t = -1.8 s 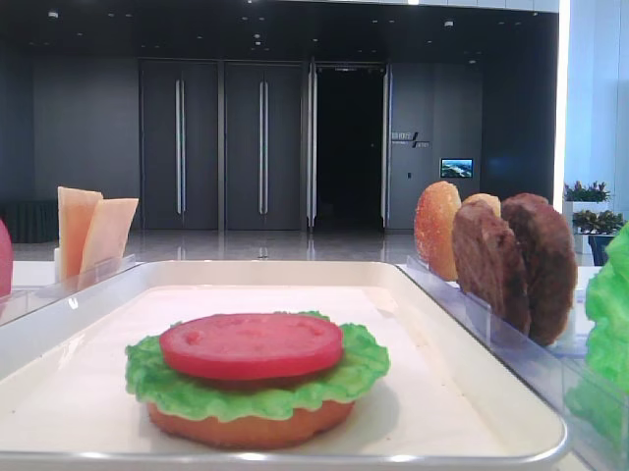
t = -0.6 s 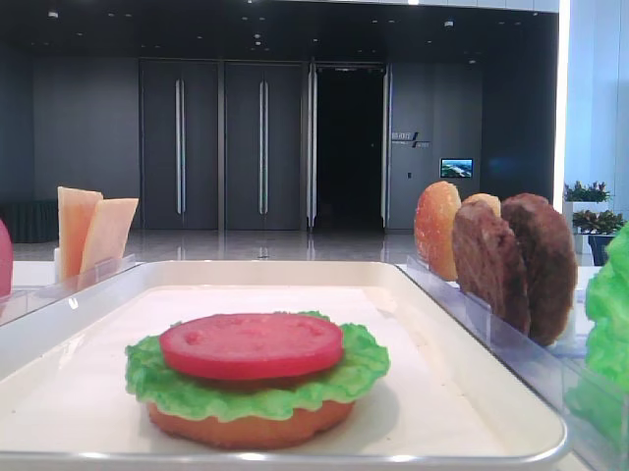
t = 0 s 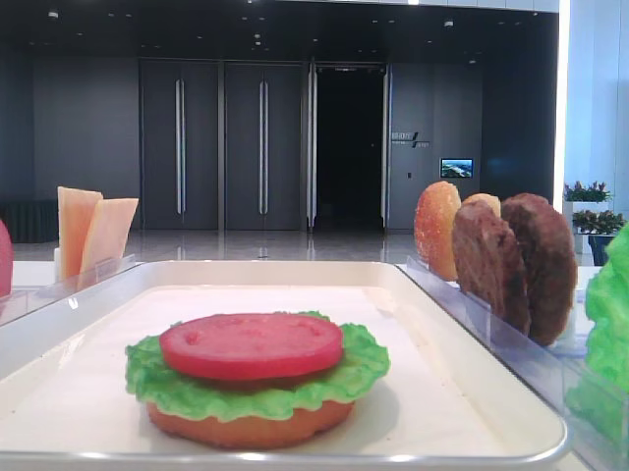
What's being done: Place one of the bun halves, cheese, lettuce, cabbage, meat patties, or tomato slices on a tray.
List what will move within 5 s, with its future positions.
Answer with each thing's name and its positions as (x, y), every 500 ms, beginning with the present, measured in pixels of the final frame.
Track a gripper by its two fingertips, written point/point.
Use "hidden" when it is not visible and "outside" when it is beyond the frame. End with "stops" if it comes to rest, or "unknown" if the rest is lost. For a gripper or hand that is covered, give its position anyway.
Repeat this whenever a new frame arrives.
black robot gripper: outside outside outside outside outside outside outside (424, 142)/(538, 158) (412, 176)/(514, 188) (411, 214)/(507, 216) (439, 240)/(500, 233)

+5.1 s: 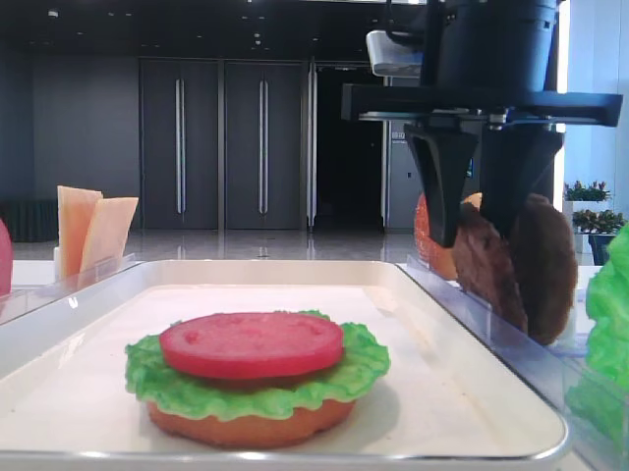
brown meat patty: (488, 272) (492, 273) (491, 205) (419, 75) (282, 56) (169, 87) (174, 178) (194, 226) (215, 263) (224, 281) (227, 290)
black robot gripper: (444, 244)/(499, 235) (460, 244)/(499, 234) (468, 167)/(504, 156) (427, 30)/(465, 31) (303, 0)/(344, 10) (189, 16)/(229, 65) (195, 110)/(239, 151) (218, 160)/(264, 195) (240, 197)/(289, 227) (247, 213)/(297, 244) (251, 212)/(306, 251)

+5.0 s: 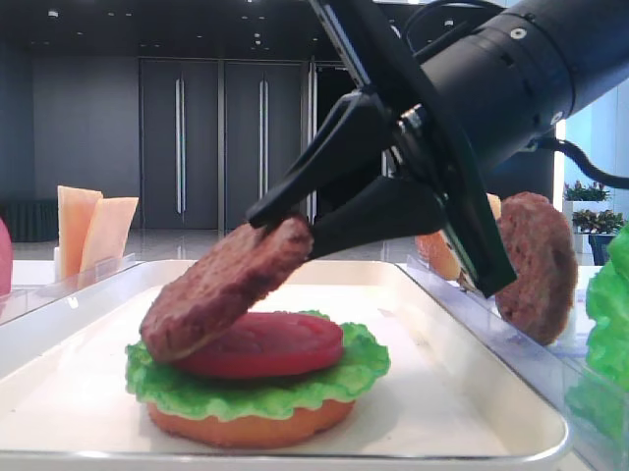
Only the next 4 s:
brown meat patty: (226, 287) (242, 321) stops
black robot gripper: (250, 218)/(304, 253) (269, 144)/(327, 226) (400, 87)/(462, 155) outside outside outside outside outside outside

